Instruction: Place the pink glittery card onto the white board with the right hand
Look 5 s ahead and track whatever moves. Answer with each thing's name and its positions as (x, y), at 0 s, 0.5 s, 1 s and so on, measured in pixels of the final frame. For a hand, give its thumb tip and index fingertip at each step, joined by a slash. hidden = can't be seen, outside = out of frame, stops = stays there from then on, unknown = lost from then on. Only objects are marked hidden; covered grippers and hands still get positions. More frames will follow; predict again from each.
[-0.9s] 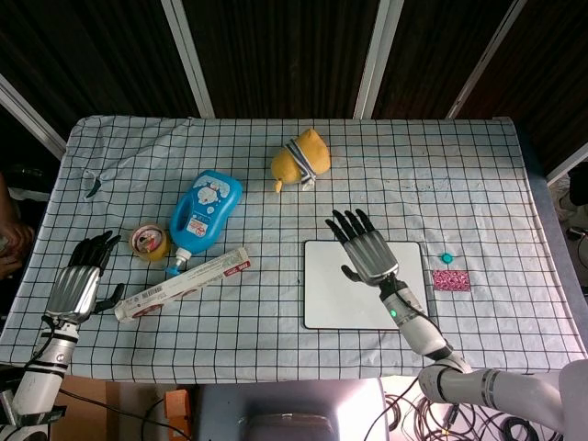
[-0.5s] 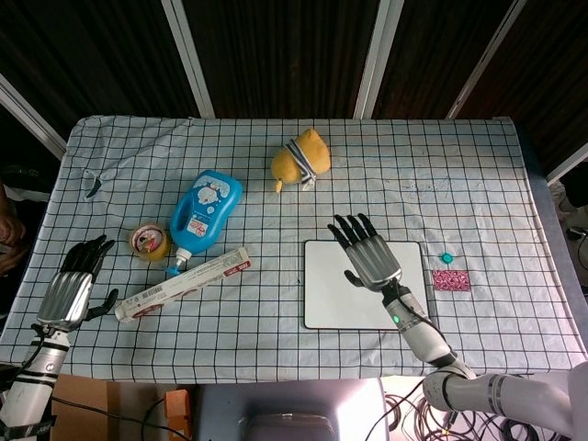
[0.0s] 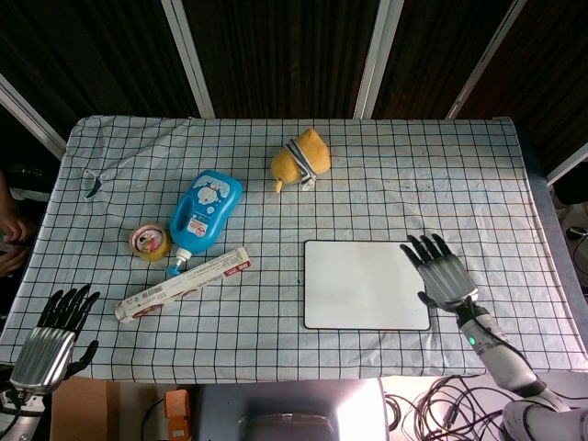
pink glittery card: hidden (451, 280) (451, 280) (451, 281) (449, 282) (411, 268) (364, 275) stops
left robot hand: (96, 341)/(98, 293) (100, 356)/(104, 308) stops
right robot hand: (419, 293)/(401, 245) (463, 302)/(448, 266) (458, 296)/(447, 264) (455, 295)/(447, 266) (452, 293)/(448, 272) (415, 279)/(409, 257) (377, 285)/(366, 259) (408, 277)/(397, 246) (447, 268)/(445, 248) (447, 270)/(444, 253) (447, 271)/(447, 257)
human hand: (6, 240)/(16, 241) (2, 239)/(12, 242) (2, 236)/(11, 239) (10, 240)/(21, 242) (13, 236)/(26, 243) (9, 240)/(19, 243) (6, 231)/(19, 233) (14, 228)/(26, 231) (24, 231)/(37, 229) (15, 226)/(26, 231) (23, 227)/(30, 230)

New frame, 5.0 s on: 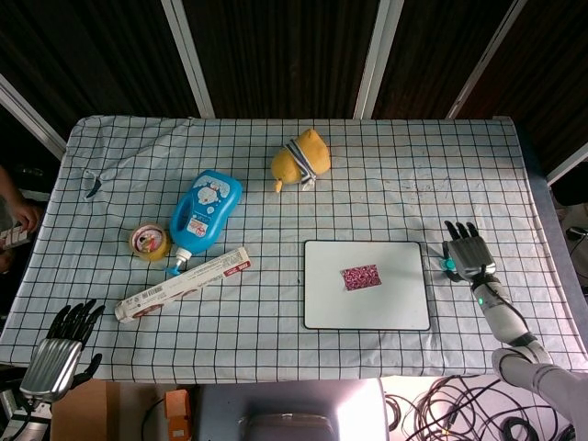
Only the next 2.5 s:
teal round magnet: (450, 264) (428, 261) (366, 267) (360, 276) stops
left robot hand: (100, 354)/(104, 305) (99, 353)/(103, 305) (95, 355)/(97, 306) (90, 355)/(92, 307) (84, 353)/(84, 304) (75, 354)/(71, 305)
right robot hand: (447, 271)/(447, 257) (426, 269)/(425, 254) (365, 277)/(362, 262) (362, 284)/(355, 267) (371, 284)/(357, 251) (455, 313)/(455, 263)
human hand: (23, 227)/(30, 230) (22, 226)/(29, 229) (20, 224)/(28, 225) (23, 226)/(30, 227) (17, 217)/(24, 214) (22, 205)/(29, 204)

